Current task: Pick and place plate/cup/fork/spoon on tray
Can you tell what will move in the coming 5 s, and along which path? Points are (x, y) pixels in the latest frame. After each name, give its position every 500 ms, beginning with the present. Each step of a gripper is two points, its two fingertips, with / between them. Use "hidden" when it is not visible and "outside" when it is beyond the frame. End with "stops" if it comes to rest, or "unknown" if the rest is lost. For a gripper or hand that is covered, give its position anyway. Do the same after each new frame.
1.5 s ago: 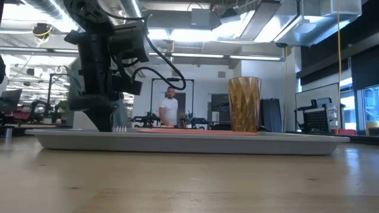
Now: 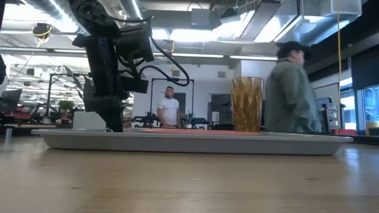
robot's left gripper: (121, 135)/(121, 135) (121, 134)/(121, 134) (127, 132)/(127, 132) (126, 127)/(126, 127) (84, 92)/(84, 92) (75, 121)/(75, 121) (77, 128)/(77, 128) (70, 138)/(70, 138) (60, 149)/(60, 149) (46, 152)/(46, 152) (57, 133)/(57, 133)
robot's right gripper: outside outside outside outside (239, 9)/(239, 9) (280, 92)/(280, 92) (276, 124)/(276, 124) (285, 151)/(285, 151) (286, 152)/(287, 152) (300, 154)/(300, 154) (284, 140)/(285, 140)

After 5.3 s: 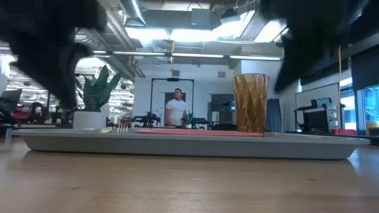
robot's left gripper: (73, 110)/(73, 110) (88, 7)/(88, 7) (65, 4)/(65, 4) outside outside outside outside (1, 2)/(1, 2) stops
robot's right gripper: (277, 97)/(277, 97) (288, 8)/(288, 8) (305, 17)/(305, 18) outside outside (359, 10)/(358, 11) (364, 14)/(363, 14) (367, 17)/(366, 17) (362, 16)/(361, 17) stops

